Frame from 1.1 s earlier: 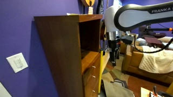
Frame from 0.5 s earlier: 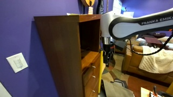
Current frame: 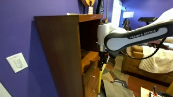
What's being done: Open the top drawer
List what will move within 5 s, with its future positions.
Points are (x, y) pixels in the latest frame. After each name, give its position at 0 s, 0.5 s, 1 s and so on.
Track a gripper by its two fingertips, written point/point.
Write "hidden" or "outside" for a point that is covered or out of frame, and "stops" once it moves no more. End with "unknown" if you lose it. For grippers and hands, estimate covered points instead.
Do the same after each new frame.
wooden drawer with metal knob: (83, 67) (83, 67) (83, 67) (83, 67) (83, 67) (83, 67) (85, 68) (90, 69) (92, 70) (94, 70) (94, 70)
gripper: (105, 63)/(101, 70) (101, 64)/(98, 71) (98, 64)/(95, 70) (97, 65)/(95, 71) (96, 67)/(95, 69) (96, 67)/(96, 68) (99, 68)/(98, 69) (104, 70)/(104, 71) (106, 71)/(106, 72) (108, 71)/(108, 72) (118, 78)/(116, 81)

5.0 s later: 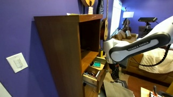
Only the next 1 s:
gripper: (118, 78)/(116, 81) (123, 74)/(121, 81) (126, 64)/(122, 70)

